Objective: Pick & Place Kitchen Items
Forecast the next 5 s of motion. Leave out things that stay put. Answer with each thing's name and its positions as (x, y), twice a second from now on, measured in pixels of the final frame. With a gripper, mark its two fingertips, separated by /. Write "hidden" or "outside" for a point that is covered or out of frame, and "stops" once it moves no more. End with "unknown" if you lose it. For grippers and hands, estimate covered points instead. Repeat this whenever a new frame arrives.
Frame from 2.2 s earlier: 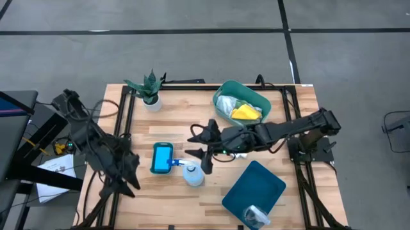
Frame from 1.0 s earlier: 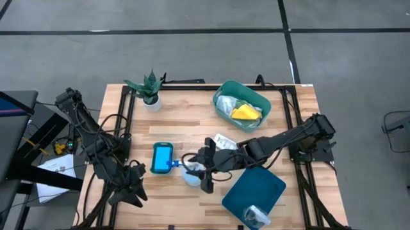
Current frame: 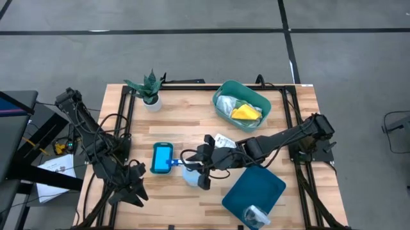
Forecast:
spray bottle with blue nozzle: (192, 173) (191, 176) (197, 166) (217, 163) (242, 167) (254, 175) (264, 186) (268, 189) (270, 191) stops
robot's left gripper: (147, 201)/(142, 207) (147, 201)/(143, 207) (148, 199)/(144, 205) (151, 196)/(147, 203) (161, 180)/(159, 187) (170, 166)/(169, 172) (176, 157)/(176, 162) (187, 163)/(186, 168) (190, 162)/(189, 166) (193, 156)/(192, 159) (193, 158)/(192, 162)
robot's right gripper: (185, 164)/(186, 160) (185, 159)/(186, 158) (191, 155)/(191, 154) (220, 149)/(221, 148) (247, 155)/(247, 154) (263, 160)/(264, 158) (274, 175)/(274, 173) (279, 183)/(279, 182) (285, 186)/(285, 184) (285, 185)/(285, 184) (281, 184)/(281, 183)

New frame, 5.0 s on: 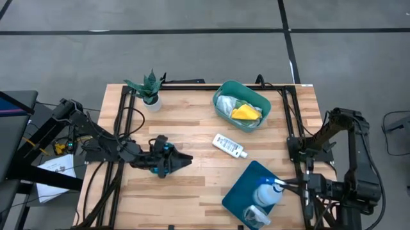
robot's left gripper: (193, 158)/(192, 162) (193, 160)/(191, 164) (193, 160)/(191, 164) (193, 160)/(191, 164) (193, 160)/(191, 164) (193, 161)/(191, 166) (189, 160)/(187, 167) (168, 135)/(164, 145) (166, 136)/(163, 146) (165, 125)/(164, 135) (166, 121)/(166, 130)
robot's right gripper: (281, 184)/(281, 183) (280, 184)/(280, 183) (279, 187)/(279, 185) (279, 189)/(279, 181) (281, 192)/(281, 183) (284, 173)/(284, 164) (279, 136)/(281, 130) (261, 117)/(264, 111) (227, 120)/(230, 115) (233, 125)/(236, 121) (226, 141)/(230, 137)

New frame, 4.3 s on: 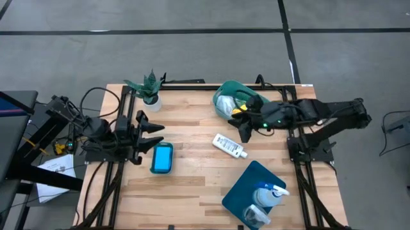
white labeled bottle: (229, 146) (229, 146) (229, 146) (229, 146) (229, 146) (229, 146) (229, 146) (228, 146) (223, 149) (212, 144) (200, 134)
robot's left gripper: (165, 127)/(163, 137) (165, 121)/(165, 130) (166, 121)/(166, 130) (166, 123)/(166, 132) (166, 124)/(166, 133) (167, 124)/(166, 133) (166, 124)/(165, 133) (166, 124)/(165, 132) (166, 124)/(165, 132) (167, 123)/(167, 131) (168, 120)/(171, 125)
robot's right gripper: (228, 122)/(231, 117) (228, 132)/(232, 128) (226, 154)/(233, 145) (232, 158)/(241, 149) (234, 157)/(242, 148) (241, 158)/(249, 149) (239, 161)/(246, 152) (237, 162)/(243, 154) (236, 161)/(238, 158) (226, 162)/(228, 158) (213, 142)/(215, 137)

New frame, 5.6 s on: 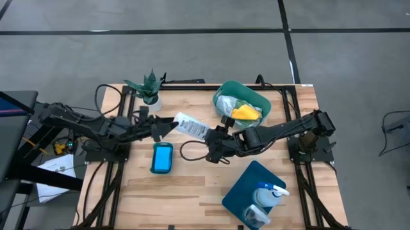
white labeled bottle: (194, 128) (193, 128) (193, 128) (193, 128) (187, 125) (176, 114) (180, 108) (184, 101) (185, 98) (180, 100) (179, 101)
robot's left gripper: (175, 118)/(178, 122) (187, 119)/(190, 122) (186, 118)/(187, 120) (186, 119)/(187, 121) (178, 112)/(179, 113) (163, 106)/(165, 105) (165, 100)/(166, 98) (175, 92)/(173, 89) (171, 86)/(167, 87) (164, 87)/(160, 90) (164, 88)/(160, 92)
robot's right gripper: (207, 136)/(209, 132) (207, 137)/(209, 132) (207, 135)/(209, 131) (206, 137)/(209, 129) (202, 142)/(207, 131) (202, 141)/(207, 130) (202, 135)/(208, 123) (205, 121)/(213, 107) (214, 110)/(224, 96) (211, 114)/(218, 100) (207, 111)/(213, 99)

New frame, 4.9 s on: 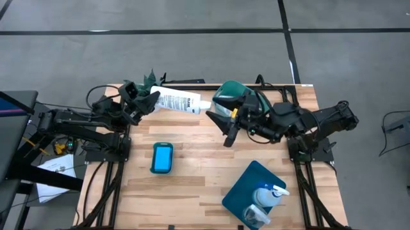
white labeled bottle: (179, 101) (179, 101) (179, 101) (179, 102) (179, 103) (191, 116) (211, 137) (232, 157) (232, 168) (232, 179) (234, 189)
robot's left gripper: (164, 88)/(160, 92) (164, 88)/(160, 92) (164, 89)/(160, 93) (164, 89)/(160, 93) (165, 86)/(158, 93) (151, 81)/(140, 92) (141, 82)/(129, 93) (146, 85)/(135, 97) (148, 90)/(136, 102) (151, 97)/(139, 109) (151, 105)/(138, 117)
robot's right gripper: (208, 112)/(213, 100) (205, 110)/(210, 98) (203, 110)/(208, 99) (204, 107)/(206, 102) (204, 107)/(206, 103) (206, 116)/(208, 111) (223, 135)/(224, 130) (238, 154)/(237, 148) (232, 161)/(229, 155) (236, 179)/(232, 174) (238, 184)/(233, 180)

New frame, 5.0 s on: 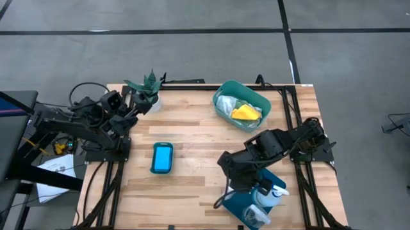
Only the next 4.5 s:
robot's left gripper: (152, 105)/(138, 118) (159, 114)/(146, 126) (159, 115)/(145, 127) (158, 117)/(144, 130) (158, 119)/(143, 132) (158, 119)/(142, 132) (156, 122)/(141, 135) stops
robot's right gripper: (239, 184)/(234, 181) (240, 193)/(234, 190) (238, 196)/(233, 193) (237, 195)/(232, 192) (237, 199)/(233, 195) (238, 200)/(233, 196) (237, 200)/(232, 196) (236, 200)/(232, 196) (236, 198)/(231, 195) (233, 197)/(230, 192)

